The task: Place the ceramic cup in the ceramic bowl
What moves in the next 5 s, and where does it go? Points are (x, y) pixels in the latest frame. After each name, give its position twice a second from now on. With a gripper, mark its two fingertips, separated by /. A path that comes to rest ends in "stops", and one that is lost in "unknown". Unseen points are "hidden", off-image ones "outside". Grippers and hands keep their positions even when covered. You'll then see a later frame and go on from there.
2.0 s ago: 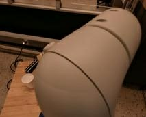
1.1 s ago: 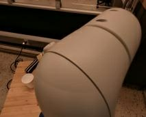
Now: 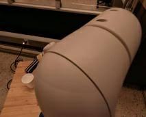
robot's right gripper: (53, 53)/(37, 59) (46, 57)/(31, 64) (43, 67)/(30, 79) (41, 63)/(27, 73) (38, 61)/(24, 71) (36, 62)/(23, 72) (35, 66)/(22, 77) (36, 69)/(24, 79) (37, 70)/(25, 80) (37, 70)/(25, 81) (37, 71)/(26, 81)

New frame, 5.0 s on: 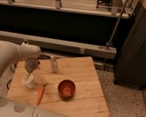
white ceramic cup: (28, 81) (28, 81) (27, 76) hidden hidden hidden (44, 54) hidden hidden (55, 65) (53, 63)
robot's right gripper: (37, 71)/(26, 81) (34, 74)/(29, 78) (31, 71)/(30, 71) (32, 61)/(31, 62) (37, 57)/(36, 57) (47, 55)/(46, 55) (51, 54)/(50, 54) (57, 60)/(56, 60) (65, 62)/(64, 62) (64, 64)/(63, 64) (57, 63)/(56, 63)

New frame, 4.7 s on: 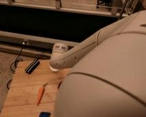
white ceramic cup: (55, 65) (52, 62) (56, 65) (58, 69) (60, 71) (62, 72) (63, 77) (63, 81) (64, 83) (65, 85) (65, 86)
robot's right gripper: (62, 64)/(61, 64) (55, 62)/(54, 62) (62, 63)/(61, 63) (63, 68)/(62, 68) (67, 69)/(66, 69) (68, 70)/(67, 70) (68, 75)/(67, 75) (70, 79)/(69, 79) (73, 82)/(66, 83) (79, 80)/(63, 83) (78, 79)/(63, 82)

